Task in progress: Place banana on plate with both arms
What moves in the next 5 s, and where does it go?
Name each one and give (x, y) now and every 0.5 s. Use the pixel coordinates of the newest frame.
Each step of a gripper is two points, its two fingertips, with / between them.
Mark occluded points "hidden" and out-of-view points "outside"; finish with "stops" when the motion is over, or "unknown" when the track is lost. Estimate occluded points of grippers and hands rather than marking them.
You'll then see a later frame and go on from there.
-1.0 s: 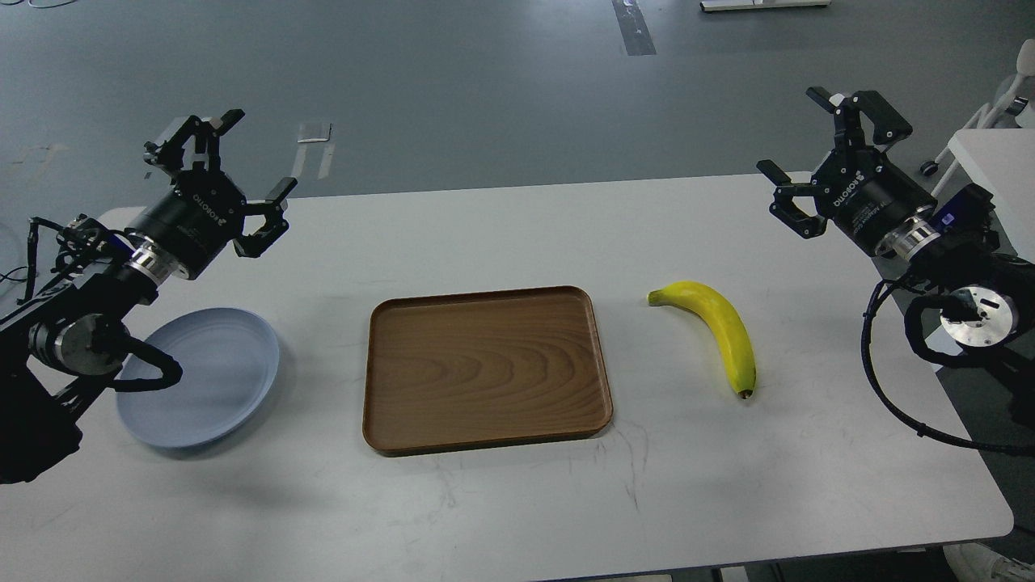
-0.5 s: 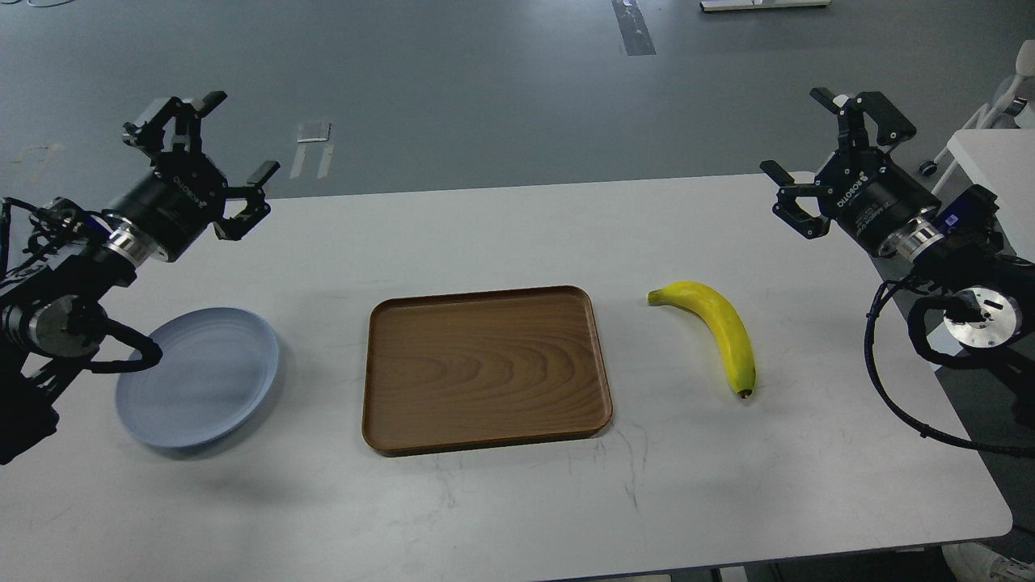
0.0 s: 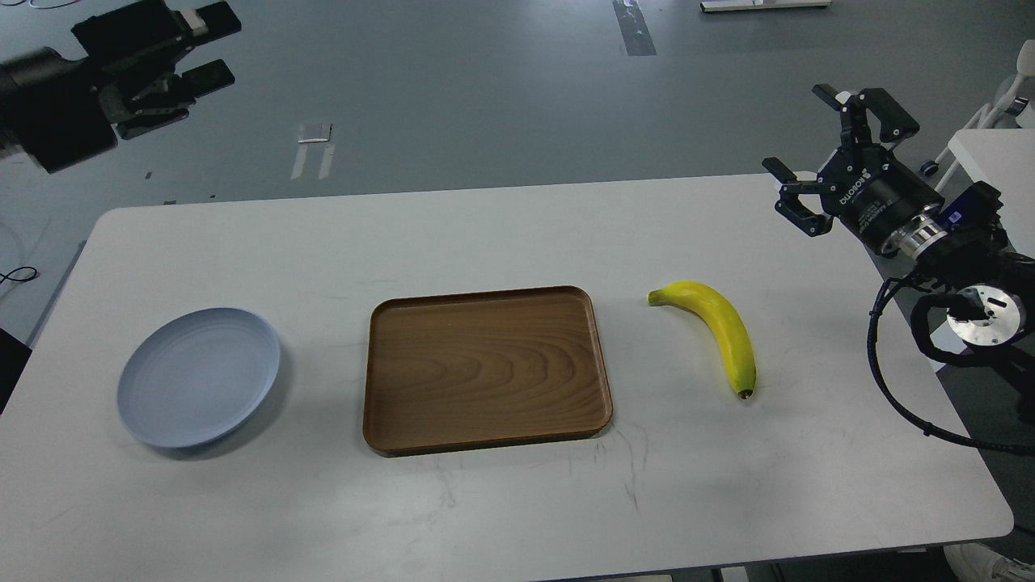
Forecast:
light blue plate: (199, 377) (199, 377) (199, 377) (199, 377) (199, 377) (212, 380) (299, 282) (506, 316) (502, 349) (498, 366) (498, 367)
robot's left gripper: (242, 23)/(234, 69) (263, 294)/(213, 276) (203, 340)/(147, 332) (160, 365)/(103, 365) (142, 382)/(125, 382) (140, 374)/(140, 374) (228, 254)/(228, 254) (462, 261)/(462, 261) (462, 313)/(462, 313) (469, 326)/(424, 302) (354, 93)/(343, 148)
robot's right gripper: (825, 85)/(775, 153) (834, 75)/(783, 143) (848, 68)/(795, 137) (848, 69)/(795, 138) (848, 71)/(795, 140) (848, 69)/(795, 138) (861, 63)/(806, 133) (909, 54)/(850, 126) (921, 51)/(860, 123) (921, 51)/(861, 124) (917, 59)/(858, 130)

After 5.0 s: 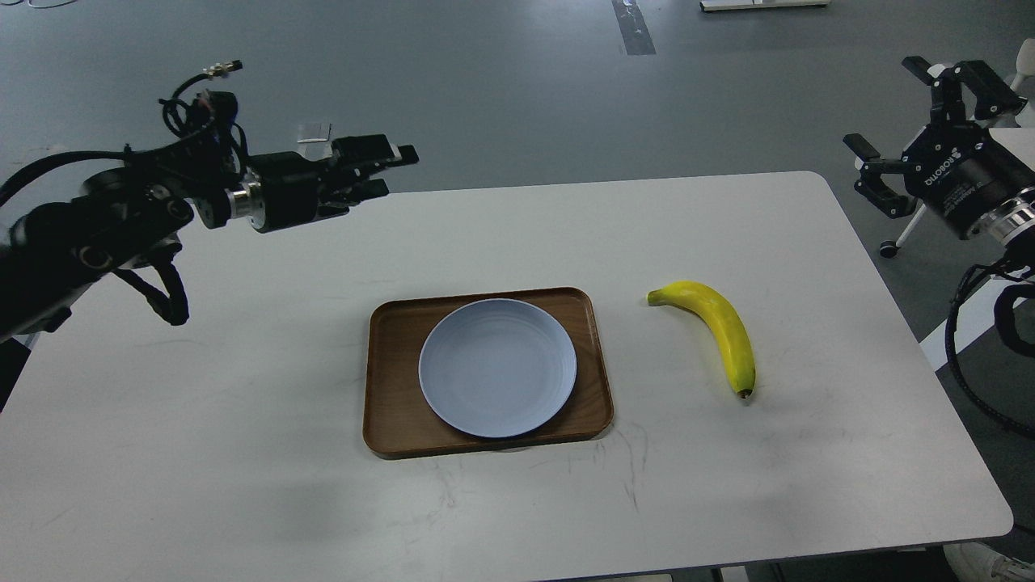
yellow banana: (716, 328) (716, 328) (716, 328) (716, 328) (717, 329) (694, 268) (560, 267) (508, 325) (500, 349) stops
robot's left gripper: (393, 124)/(371, 170) (173, 124)/(210, 187) (175, 113)/(213, 177) (185, 113)/(224, 177) (184, 113)/(223, 177) (182, 111)/(221, 175) (180, 99)/(220, 164) (180, 98)/(221, 163) (177, 97)/(217, 163) (177, 96)/(218, 161) (189, 99)/(230, 164)
robot's right gripper: (918, 57)/(859, 129) (816, 137)/(812, 195) (724, 278)/(772, 273) (704, 314)/(751, 301) (715, 329)/(737, 322) (728, 302)/(728, 302) (563, 247)/(563, 247) (512, 339)/(516, 334) (503, 349)/(534, 323) (460, 197)/(512, 192) (723, 2)/(701, 77)

